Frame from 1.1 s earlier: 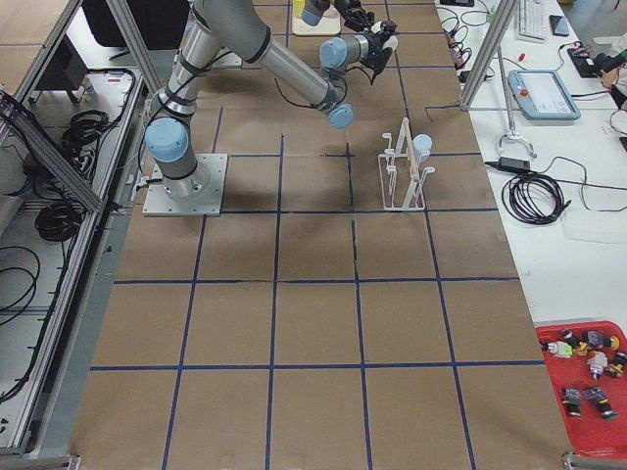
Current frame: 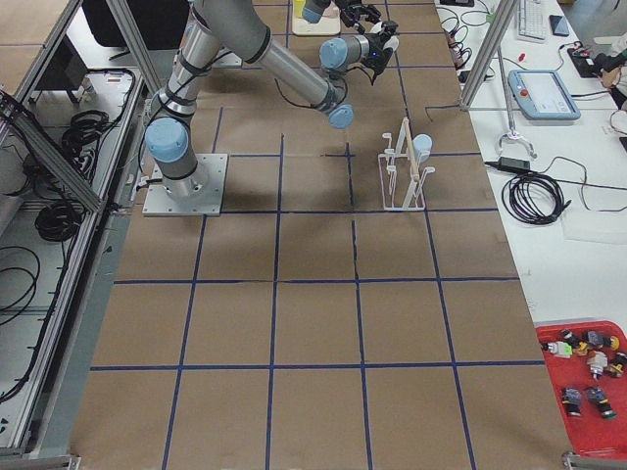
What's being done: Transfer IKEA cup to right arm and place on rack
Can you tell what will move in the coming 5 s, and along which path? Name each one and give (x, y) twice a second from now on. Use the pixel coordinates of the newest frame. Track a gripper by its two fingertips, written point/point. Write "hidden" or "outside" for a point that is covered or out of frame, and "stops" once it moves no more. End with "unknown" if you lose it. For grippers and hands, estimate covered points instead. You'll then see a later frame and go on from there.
white cup: (390, 42) (399, 44) (409, 46) (419, 51) (429, 79) (439, 107) (445, 130) (447, 146) (444, 150) (441, 153) (437, 159)
robot's left gripper: (384, 29)/(367, 32) (389, 13)/(374, 17) (395, 4)/(386, 9) (399, 4)/(397, 11) (386, 5)/(389, 15) outside/(362, 2) outside outside stops
robot's right gripper: (399, 34)/(392, 50) (401, 34)/(393, 49) (413, 32)/(406, 49) (429, 39)/(428, 60) (443, 69)/(448, 87) (450, 105)/(459, 120) (457, 128)/(466, 143) (456, 141)/(465, 157) (453, 145)/(461, 160) (449, 148)/(457, 163) (447, 150)/(455, 166)

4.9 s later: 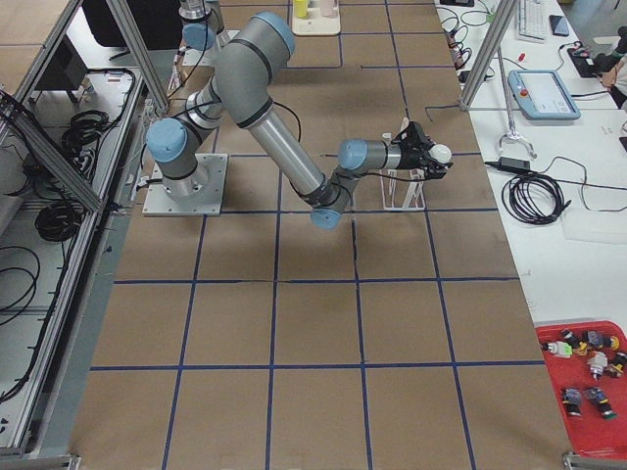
white cup: (439, 155) (429, 174) stops
robot's right gripper: (447, 149)/(455, 165) (443, 146)/(454, 170) (446, 139)/(457, 163) (439, 115)/(448, 140) (416, 97)/(422, 120) (371, 84)/(374, 107) (321, 76)/(323, 99) (305, 75)/(309, 94) (311, 65)/(315, 84) (318, 63)/(323, 82) (316, 64)/(320, 83)

